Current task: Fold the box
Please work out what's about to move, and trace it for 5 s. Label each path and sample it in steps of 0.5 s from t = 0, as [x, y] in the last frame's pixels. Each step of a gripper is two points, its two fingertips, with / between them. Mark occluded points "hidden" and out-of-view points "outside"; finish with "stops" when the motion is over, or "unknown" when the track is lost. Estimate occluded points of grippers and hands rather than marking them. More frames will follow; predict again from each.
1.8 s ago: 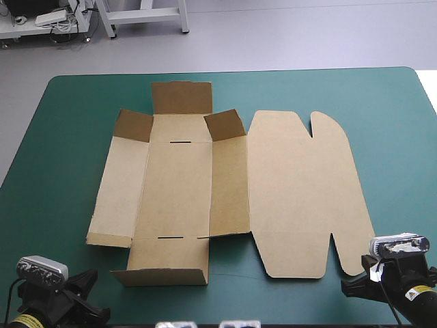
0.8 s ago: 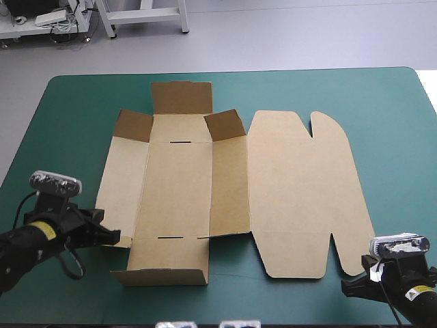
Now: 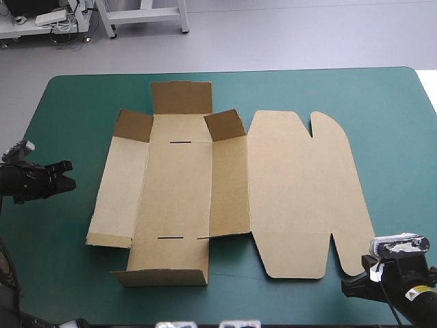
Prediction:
brown cardboard box: [231, 188] [231, 188] [231, 188] [231, 188] [231, 188] [228, 187] [238, 189] [249, 195] [259, 203] [269, 211] [287, 219]
left gripper: [72, 165]/[76, 184] [86, 176]/[85, 187] [103, 187]/[98, 193] [119, 194]/[112, 200] [126, 200]/[122, 204] [124, 196]/[121, 198] [136, 163]/[133, 165] [164, 150]/[162, 151] [196, 145]/[196, 144] [228, 140]/[229, 137] [242, 150]/[242, 145]
right gripper: [363, 260]/[366, 256] [363, 260]/[366, 256] [363, 260]/[366, 256] [363, 260]/[366, 256] [363, 260]/[366, 256] [363, 260]/[366, 256] [363, 260]/[366, 256] [363, 260]/[366, 256] [363, 260]/[366, 256] [363, 260]/[366, 256] [373, 212]/[376, 208]

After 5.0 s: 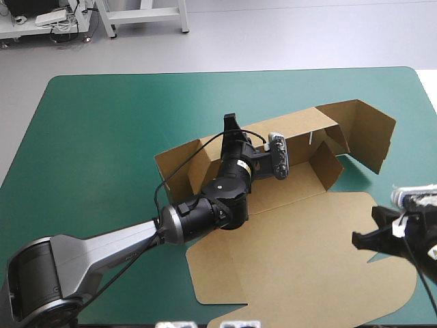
brown cardboard box: [287, 219] [287, 220] [288, 220] [287, 220] [287, 221] [287, 221] [288, 220] [289, 220] [292, 219] [293, 219] [296, 219]
left gripper: [242, 150]/[242, 146] [242, 150]/[242, 146] [242, 151]/[242, 147] [243, 151]/[243, 147] [244, 151]/[244, 147] [246, 150]/[246, 146] [248, 150]/[248, 146] [249, 150]/[249, 146] [250, 150]/[250, 146] [257, 151]/[255, 147] [284, 158]/[269, 151]
right gripper: [373, 212]/[376, 207] [359, 154]/[362, 149] [346, 95]/[348, 92] [343, 99]/[345, 96] [341, 120]/[343, 117] [334, 145]/[336, 143] [337, 155]/[339, 156] [336, 161]/[341, 165] [326, 151]/[336, 158] [328, 146]/[335, 151] [330, 145]/[336, 150]

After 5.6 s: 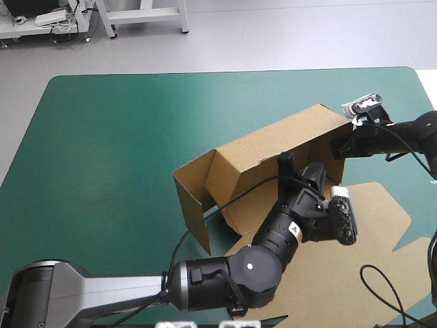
brown cardboard box: [300, 220] [300, 221] [271, 204] [236, 183] [226, 203] [230, 220] [246, 227] stops
left gripper: [315, 165]/[285, 156] [210, 94]/[231, 105] [152, 98]/[169, 108] [104, 118]/[106, 122] [83, 137]/[85, 140] [73, 148]/[74, 151] [77, 148]/[79, 151] [78, 150]/[79, 152] [79, 153]/[80, 156] [82, 165]/[83, 167] [84, 167]/[86, 170]
right gripper: [332, 144]/[337, 148] [332, 144]/[337, 148] [314, 125]/[318, 127] [291, 103]/[296, 103] [284, 131]/[289, 131] [282, 150]/[287, 150] [281, 156]/[290, 155] [277, 152]/[295, 149] [283, 125]/[303, 124] [279, 151]/[297, 148] [283, 165]/[291, 163]

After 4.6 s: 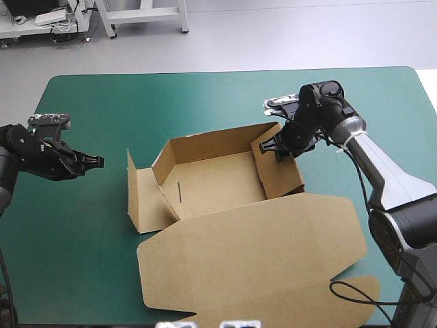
brown cardboard box: [247, 227] [248, 226] [239, 196] [229, 177] [220, 180] [216, 181] [216, 183] [220, 185] [223, 186] [222, 187] [216, 189]
left gripper: [83, 167]/[84, 170] [85, 167]/[86, 170] [88, 141]/[89, 144] [117, 111]/[118, 114] [132, 118]/[133, 121] [142, 123]/[142, 126] [145, 125]/[146, 128] [147, 126]/[147, 129] [148, 125]/[147, 132] [150, 126]/[144, 136] [150, 131]/[140, 142]
right gripper: [278, 160]/[294, 156] [284, 166]/[290, 164] [292, 135]/[297, 134] [292, 111]/[297, 111] [276, 111]/[281, 110] [268, 111]/[272, 110] [263, 112]/[268, 112] [262, 113]/[267, 112] [263, 113]/[268, 112] [260, 114]/[265, 113] [254, 115]/[258, 115]

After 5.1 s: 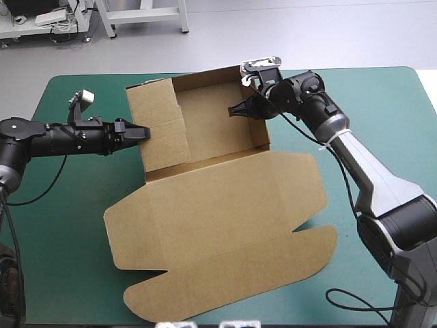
brown cardboard box: [214, 189] [201, 186] [204, 211] [206, 230] [206, 237] [207, 237] [220, 236] [218, 232] [215, 227] [213, 217] [214, 207]
left gripper: [150, 133]/[139, 143] [135, 133]/[125, 141] [141, 158]/[135, 160] [148, 176]/[143, 176] [153, 180]/[149, 180] [158, 181]/[150, 181] [172, 186]/[152, 185] [168, 180]/[147, 178] [164, 174]/[143, 172] [162, 166]/[142, 164] [166, 159]/[147, 158]
right gripper: [252, 115]/[257, 115] [244, 113]/[249, 113] [249, 139]/[254, 138] [257, 164]/[261, 163] [260, 176]/[265, 175] [260, 178]/[268, 177] [255, 179]/[275, 176] [250, 171]/[271, 168] [245, 164]/[267, 160] [242, 154]/[264, 151] [244, 147]/[264, 144]

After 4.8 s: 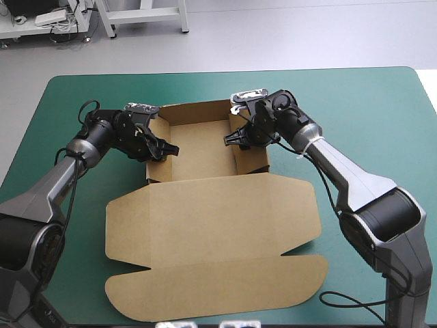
brown cardboard box: [213, 209] [216, 205] [219, 206] [217, 216] [209, 229] [207, 236] [209, 238] [214, 239] [221, 241] [228, 242] [228, 242]
left gripper: [165, 159]/[145, 159] [167, 158]/[148, 158] [172, 157]/[153, 157] [165, 166]/[154, 165] [158, 178]/[151, 177] [157, 185]/[151, 184] [158, 187]/[153, 187] [163, 187]/[154, 186] [171, 186]/[155, 184] [178, 185]/[157, 182] [156, 129]/[132, 130]
right gripper: [243, 148]/[264, 146] [244, 146]/[265, 143] [247, 147]/[268, 144] [260, 152]/[270, 151] [264, 171]/[270, 170] [264, 182]/[269, 182] [264, 184]/[270, 183] [263, 183]/[273, 181] [260, 181]/[277, 177] [258, 178]/[280, 174] [267, 134]/[291, 130]

